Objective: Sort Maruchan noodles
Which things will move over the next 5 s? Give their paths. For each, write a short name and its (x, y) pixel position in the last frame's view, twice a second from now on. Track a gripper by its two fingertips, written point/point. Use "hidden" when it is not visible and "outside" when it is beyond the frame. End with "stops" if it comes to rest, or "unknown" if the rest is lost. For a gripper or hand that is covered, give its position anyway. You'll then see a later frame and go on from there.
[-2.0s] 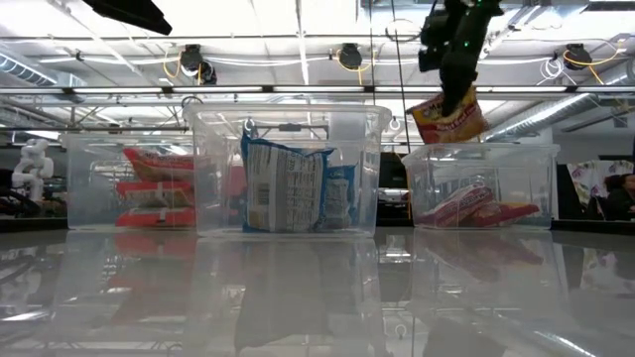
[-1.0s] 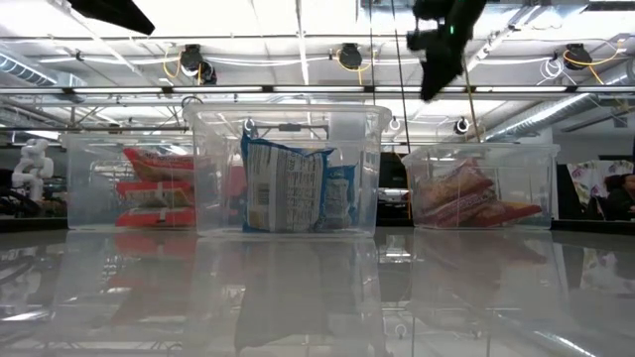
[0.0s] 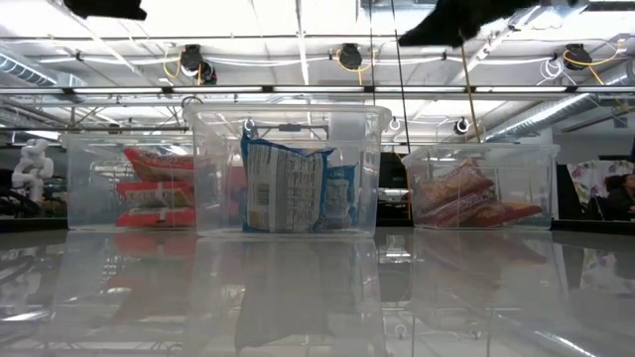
robot's left gripper: (147, 11)/outside (139, 51)/(135, 47) (131, 50)/(127, 46) (136, 38)/(131, 32) (150, 47)/(145, 43) (162, 68)/(162, 67) (167, 73)/(167, 73) (171, 113)/(170, 113) (172, 107)/(172, 107) (173, 103)/(173, 103) (174, 92)/(174, 92)
robot's right gripper: (396, 32)/(396, 33) (415, 74)/(415, 74) (448, 76)/(448, 76) (463, 77)/(463, 77) (467, 85)/(467, 85) (478, 88)/(478, 88) (491, 93)/(491, 93) (497, 98)/(497, 98) (487, 92)/(487, 92) (501, 75)/(501, 75) (495, 90)/(495, 90)

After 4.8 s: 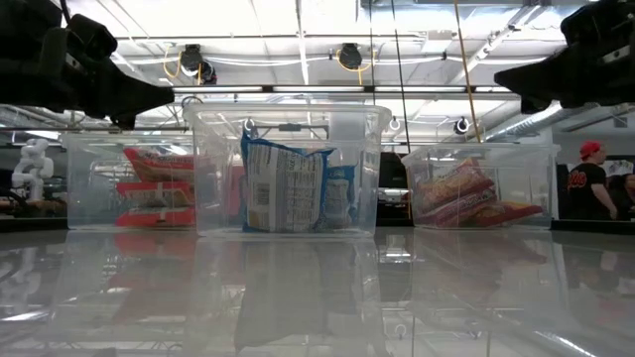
robot's left gripper: (173, 99)/(173, 99) (173, 88)/(173, 88) (166, 79)/(166, 79) (154, 55)/(154, 55) (148, 84)/(148, 84) (143, 79)/(143, 79) stops

